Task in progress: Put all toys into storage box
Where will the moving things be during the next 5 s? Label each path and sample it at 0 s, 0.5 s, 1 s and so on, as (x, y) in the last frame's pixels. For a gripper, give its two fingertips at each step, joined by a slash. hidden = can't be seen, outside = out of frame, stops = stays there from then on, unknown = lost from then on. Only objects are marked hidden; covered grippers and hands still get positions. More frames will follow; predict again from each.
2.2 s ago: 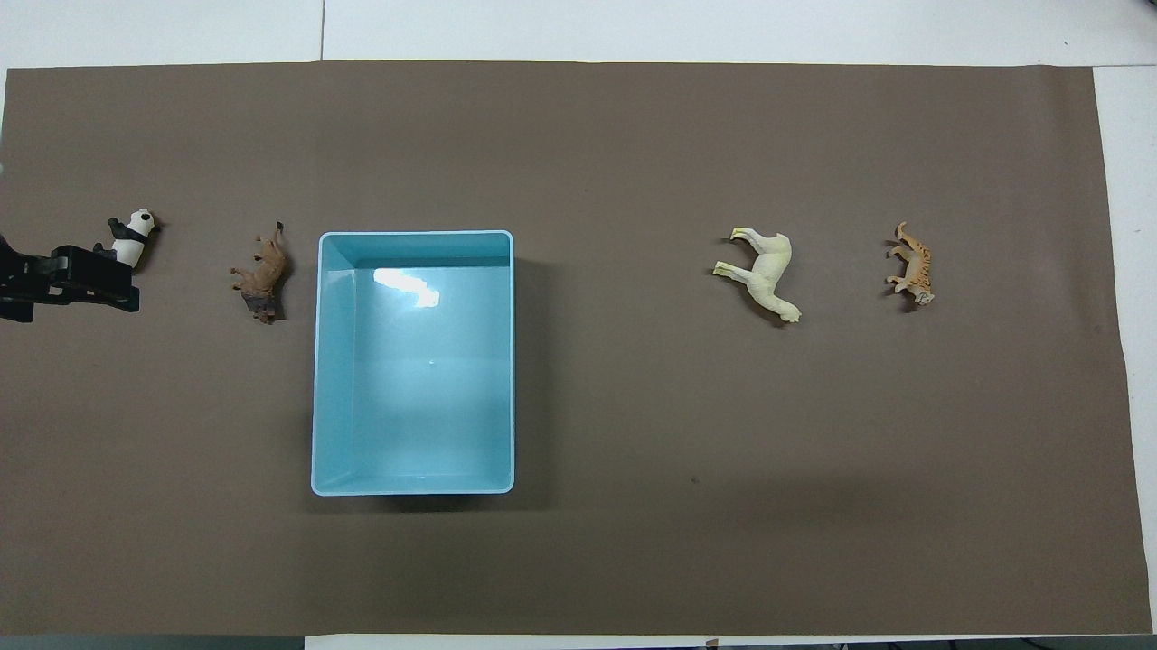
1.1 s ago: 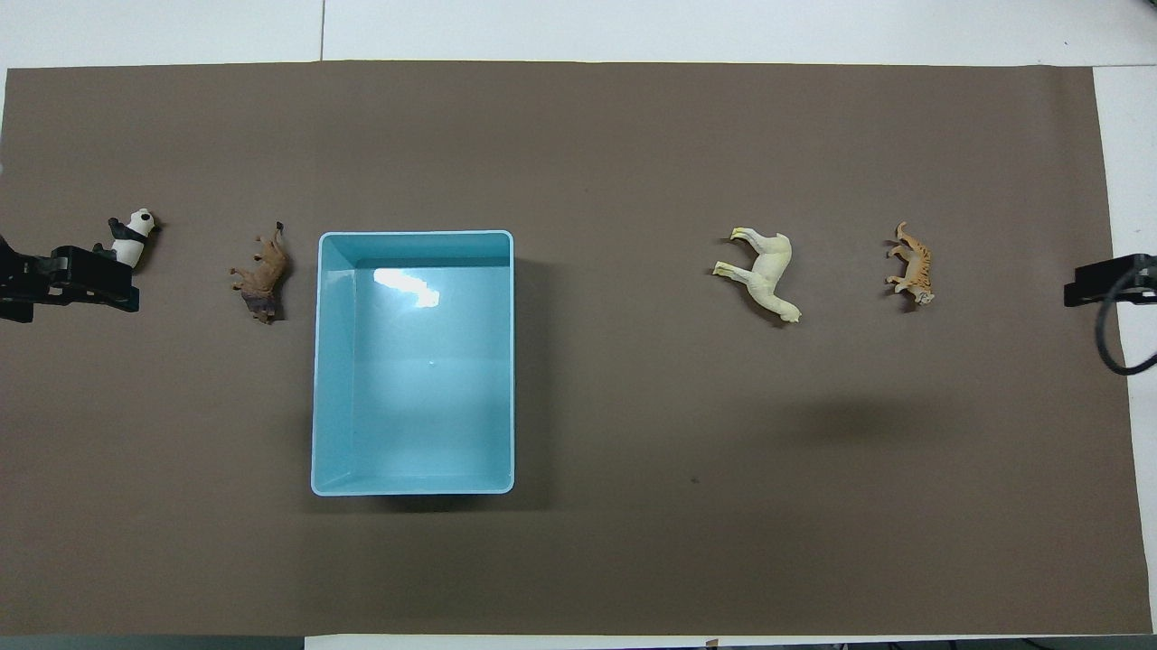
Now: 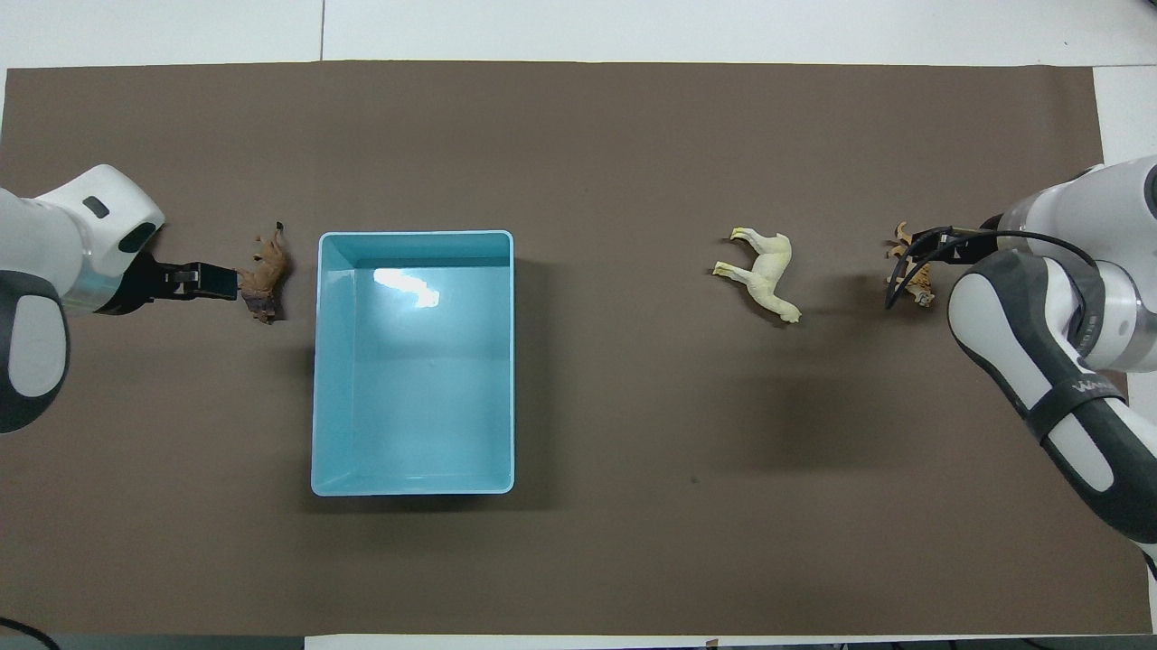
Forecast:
brown toy lion: (264, 278) (264, 278) (264, 278) (264, 276) (253, 265) (265, 270) (389, 341) (452, 370) (452, 370) hidden hidden
orange toy tiger: (913, 267) (913, 267) (913, 267) (914, 267) (924, 263) (952, 260) (991, 275) (873, 285) hidden hidden hidden
robot's left gripper: (224, 288)/(146, 292) (271, 283)/(206, 285) (283, 282)/(222, 285) (280, 280)/(220, 283) (273, 280)/(227, 282) (252, 263)/(197, 267) (380, 329)/(307, 343) (195, 287)/(116, 290) (120, 264)/(48, 255) (137, 240)/(70, 228) (145, 252)/(80, 239)
robot's right gripper: (985, 267)/(918, 255) (945, 263)/(882, 254) (948, 268)/(887, 262) (928, 269)/(904, 267) (922, 268)/(900, 267) (964, 265)/(938, 264) (1003, 275)/(972, 275) (880, 285)/(850, 279) (598, 331)/(569, 322) (445, 337)/(420, 331) (464, 353)/(403, 334)

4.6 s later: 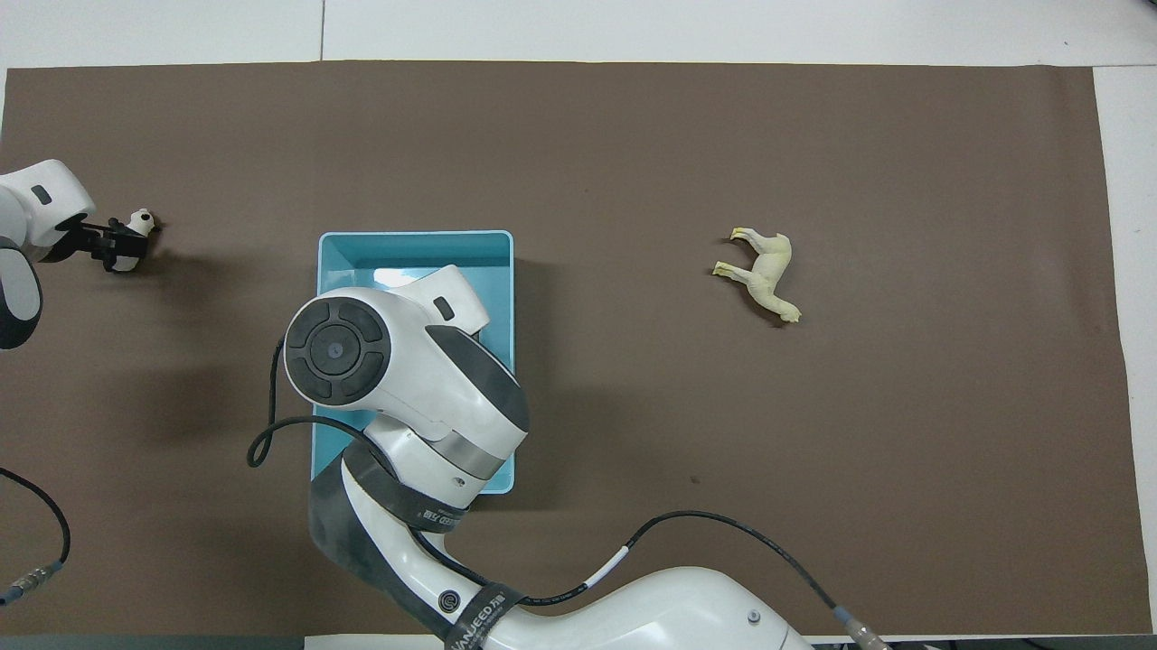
black and white toy panda: (128, 240) (129, 240) (125, 231) (155, 220) (299, 264) (409, 307) (410, 305) (412, 304) (391, 288) (376, 294) (374, 294)
cream toy horse: (763, 273) (763, 273) (763, 273) (763, 273) (763, 273) (769, 274) (652, 276) (526, 280) hidden (390, 408) (390, 408)
robot's left gripper: (135, 243)/(67, 230) (148, 254)/(88, 242) (141, 252)/(109, 248) (165, 226)/(129, 227) (344, 263)/(307, 270) (327, 252)/(245, 270) (127, 271)/(26, 290) (115, 315)/(9, 332) (118, 309)/(13, 327) (97, 302)/outside (101, 295)/outside
robot's right gripper: (438, 340)/(413, 335) (490, 348)/(421, 324) (690, 253)/(625, 218) (778, 256)/(718, 229) (802, 279)/(741, 259) (791, 284)/(751, 270) (739, 268)/(708, 258) (484, 316)/(450, 302) (436, 355)/(379, 322) (593, 266)/(522, 215) (953, 192)/(866, 176)

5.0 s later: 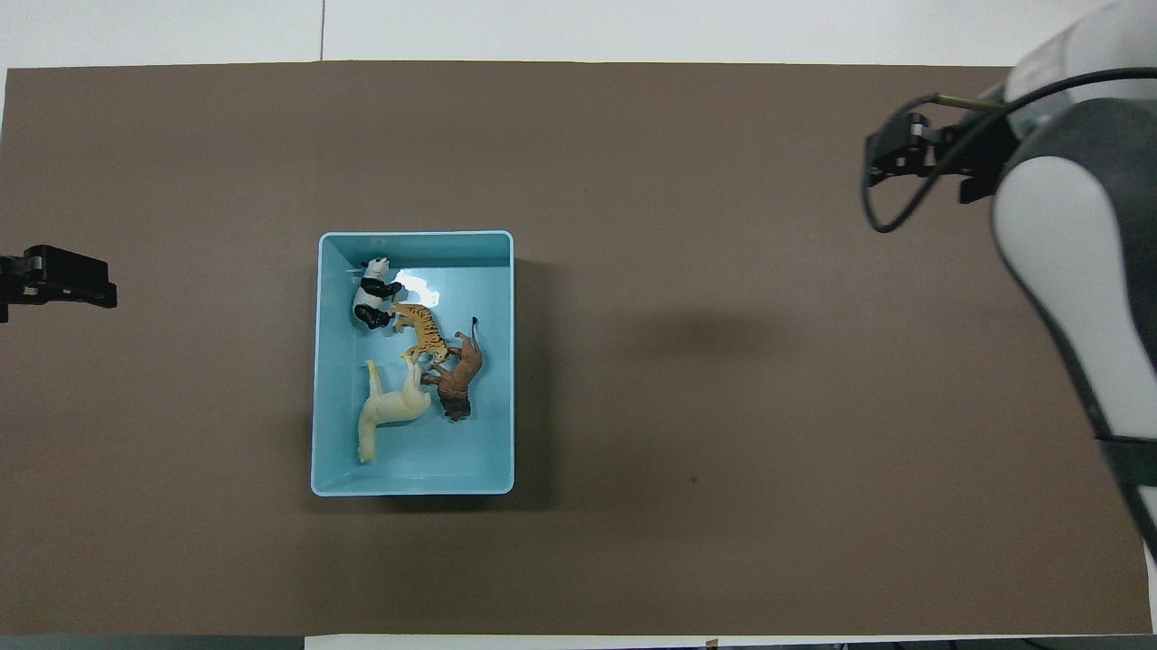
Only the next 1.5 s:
robot's left gripper: (102, 295)/(0, 310) (110, 309)/(8, 319) (110, 300)/(8, 309) (120, 291)/(21, 299)
robot's right gripper: (965, 192)/(877, 177) outside/(1094, 269) outside outside

